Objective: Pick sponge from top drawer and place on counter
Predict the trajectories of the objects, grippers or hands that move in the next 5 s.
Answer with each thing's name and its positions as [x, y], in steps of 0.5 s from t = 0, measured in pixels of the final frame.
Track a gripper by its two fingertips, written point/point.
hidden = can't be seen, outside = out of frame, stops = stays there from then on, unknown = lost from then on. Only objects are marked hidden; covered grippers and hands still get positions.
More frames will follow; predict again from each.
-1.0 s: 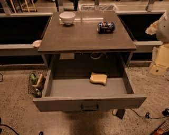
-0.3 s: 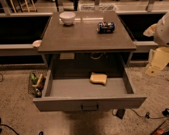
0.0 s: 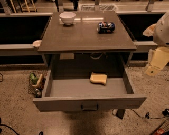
robot gripper: [144, 75]/[143, 34] [133, 80]/[133, 44] [123, 86]/[124, 56] [119, 88]/[120, 59] [115, 89]/[116, 62] [107, 87]/[111, 61] [102, 87]/[107, 62] [99, 87]/[104, 65] [98, 88]/[104, 67] [97, 85]/[101, 72] [101, 83]/[104, 72]

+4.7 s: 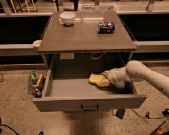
yellow sponge: [97, 79] [104, 76] [110, 73] [114, 70] [115, 67] [116, 59] [117, 48] [116, 41] [112, 37] [109, 34] [109, 33]
robot gripper: [96, 84]/[100, 74] [103, 82]/[106, 71] [110, 80]/[112, 68] [114, 77]/[116, 64] [115, 74]/[116, 60] [116, 66]/[116, 52] [117, 55]/[118, 41] [116, 48]/[117, 34] [112, 44]/[113, 31] [109, 40]/[111, 28] [109, 39]/[111, 28]

